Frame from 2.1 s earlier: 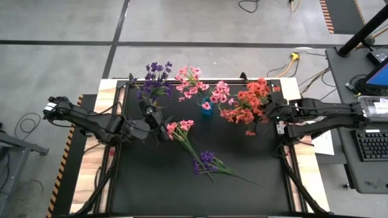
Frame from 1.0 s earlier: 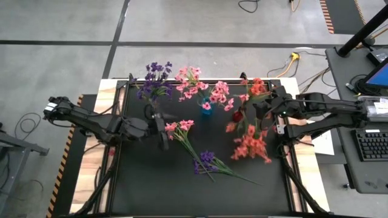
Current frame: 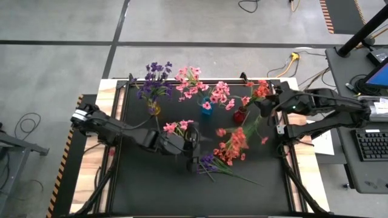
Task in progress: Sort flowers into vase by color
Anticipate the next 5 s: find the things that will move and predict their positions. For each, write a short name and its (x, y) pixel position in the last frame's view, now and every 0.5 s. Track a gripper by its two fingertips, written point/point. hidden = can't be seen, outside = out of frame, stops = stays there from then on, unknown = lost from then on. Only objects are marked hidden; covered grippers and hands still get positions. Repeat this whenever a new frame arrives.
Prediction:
orange flower bunch: (241, 136) (236, 139) (232, 143) (230, 144) (230, 143) (230, 142) (231, 144) (231, 141) (231, 139) (233, 136) (235, 137)
left gripper: (212, 139)/(212, 156) (215, 142)/(215, 158) (219, 145)/(219, 161) (224, 145)/(224, 161) (228, 143)/(232, 158) (233, 141)/(239, 156) (237, 141)/(241, 152) (239, 144)/(241, 147) stops
right gripper: (258, 117)/(259, 119) (252, 131)/(254, 133) (247, 145)/(249, 146) (243, 151)/(246, 152) (241, 151)/(244, 152) (239, 151)/(242, 151) (239, 150)/(242, 151) (240, 148)/(243, 148) (241, 148)/(243, 149) (240, 148)/(243, 149) (235, 141)/(242, 144)

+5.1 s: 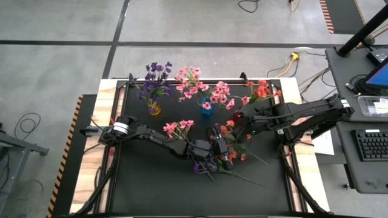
orange flower bunch: (235, 138) (233, 137) (233, 136) (225, 137) (219, 140) (217, 142) (218, 138) (215, 140) (215, 142) stops
left gripper: (239, 144)/(240, 147) (238, 144)/(239, 147) (238, 145)/(238, 148) (236, 142)/(237, 145) (233, 140)/(235, 142) (232, 139)/(233, 141) (231, 138)/(232, 140) (230, 134)/(231, 137) stops
right gripper: (233, 139)/(242, 142) (230, 134)/(242, 139) (227, 129)/(240, 134) (226, 125)/(239, 131) stops

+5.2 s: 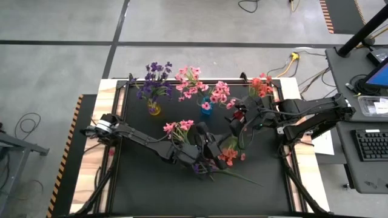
orange flower bunch: (217, 144) (218, 139) (220, 134) (218, 131) (213, 130) (217, 130) (214, 126) (212, 123) (210, 119) (208, 117) (207, 115)
left gripper: (231, 133)/(232, 136) (233, 136)/(234, 138) (235, 138)/(235, 140) (235, 139)/(236, 142) (233, 138)/(234, 141) (231, 134)/(232, 136) (228, 134)/(229, 136) (224, 133)/(226, 136) (222, 133)/(223, 136) stops
right gripper: (226, 125)/(239, 131) (226, 125)/(239, 131) (226, 125)/(239, 131) (226, 125)/(238, 131) (223, 122)/(235, 132) (217, 116)/(224, 134) (218, 116)/(222, 132) (218, 117)/(219, 130) (217, 116)/(216, 129) (212, 115)/(213, 126) (207, 113)/(210, 124)

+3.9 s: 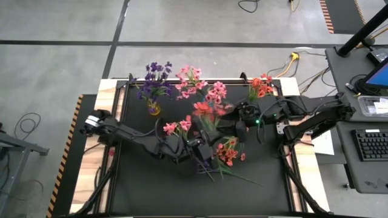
orange flower bunch: (210, 120) (209, 118) (208, 116) (210, 115) (224, 115) (238, 109) (252, 132) (252, 137) (235, 163) (236, 145) (226, 140)
left gripper: (222, 133)/(223, 136) (221, 133)/(222, 135) (219, 133)/(220, 135) (220, 135)/(221, 138) (225, 140)/(226, 142) (226, 137)/(227, 139) (226, 140)/(226, 142) (226, 141)/(226, 143) (220, 151)/(220, 153) (217, 147)/(217, 149) (216, 147)/(216, 149)
right gripper: (218, 117)/(216, 129) (213, 115)/(214, 127) (208, 113)/(211, 125) (204, 111)/(209, 123) (205, 116)/(210, 129) (207, 126)/(213, 140) (207, 124)/(212, 140) (206, 119)/(210, 138) (212, 113)/(212, 131) (218, 108)/(216, 127) (215, 111)/(211, 128)

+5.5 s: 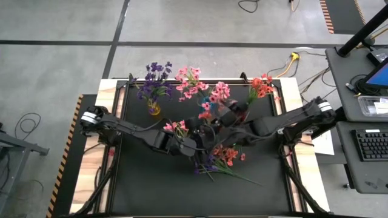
orange flower bunch: (212, 128) (203, 135) (203, 136) (202, 140) (202, 141) (203, 145) (197, 144) (192, 139) (193, 140) (196, 131) (192, 134)
left gripper: (216, 142)/(218, 144) (211, 141)/(212, 143) (206, 140)/(207, 142) (204, 139)/(205, 141) (204, 140)/(205, 142) (205, 145)/(206, 148) (202, 149)/(203, 151) (197, 149)/(198, 151) (195, 151)/(200, 157) (188, 139)/(198, 152) (192, 133)/(197, 146)
right gripper: (205, 121)/(209, 134) (199, 131)/(206, 143) (197, 134)/(204, 145) (196, 135)/(204, 146) (196, 135)/(204, 146) (196, 135)/(204, 146) (196, 135)/(203, 146) (195, 136)/(203, 147) (193, 140)/(201, 149) stops

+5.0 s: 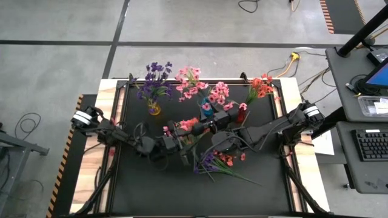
orange flower bunch: (192, 134) (195, 127) (201, 133) (203, 135) (203, 133) (203, 133) (204, 134) (201, 133) (193, 134) (196, 141) (204, 150)
left gripper: (192, 133)/(197, 146) (195, 130)/(202, 140) (197, 133)/(201, 138) (198, 135)/(200, 139) (197, 138)/(199, 141) (197, 141)/(199, 144) (195, 140)/(197, 143) (195, 140)/(197, 143) (195, 137)/(197, 140) (196, 144)/(198, 147) (200, 149)/(201, 152)

